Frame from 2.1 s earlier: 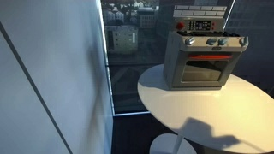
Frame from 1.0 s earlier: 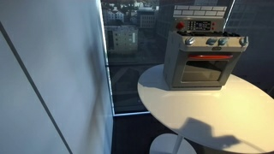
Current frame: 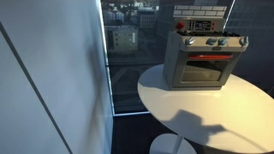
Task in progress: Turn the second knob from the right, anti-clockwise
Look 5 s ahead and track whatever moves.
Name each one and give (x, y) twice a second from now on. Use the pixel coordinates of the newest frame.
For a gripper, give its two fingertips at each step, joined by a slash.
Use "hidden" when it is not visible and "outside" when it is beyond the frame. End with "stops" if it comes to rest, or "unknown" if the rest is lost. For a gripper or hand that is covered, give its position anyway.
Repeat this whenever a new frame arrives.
gripper: outside outside outside/(266, 31) (272, 34)/(249, 31) (269, 35)/(247, 31) (263, 37)/(242, 33) (254, 38)/(235, 33) (245, 41)/(228, 35) (242, 42)/(225, 35) (241, 43)/(224, 35) (237, 43)/(221, 35)

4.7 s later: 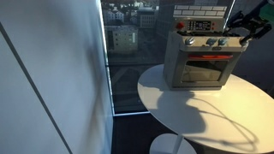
gripper: (240, 43)/(224, 35) (235, 42)/(220, 34) (232, 40)/(218, 30) (233, 40)/(220, 29) (234, 39)/(220, 29) (233, 40)/(220, 29) (231, 40)/(219, 28) (231, 40)/(219, 28) (231, 41)/(219, 29) (229, 40)/(218, 28) (229, 39)/(217, 27)

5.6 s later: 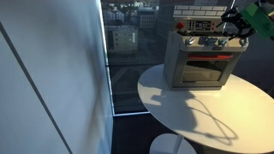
gripper: (227, 39)/(216, 27) (227, 39)/(216, 27) (225, 39)/(217, 30) (225, 39)/(217, 31) (224, 40)/(222, 37) stops

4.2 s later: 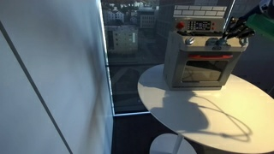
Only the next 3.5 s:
gripper: (225, 39)/(223, 37) (226, 38)/(223, 37) (226, 38)/(223, 37) (228, 36)/(225, 36) (232, 37)/(229, 37) (231, 44)/(230, 44) (247, 48)/(239, 47) (272, 49)/(250, 47)

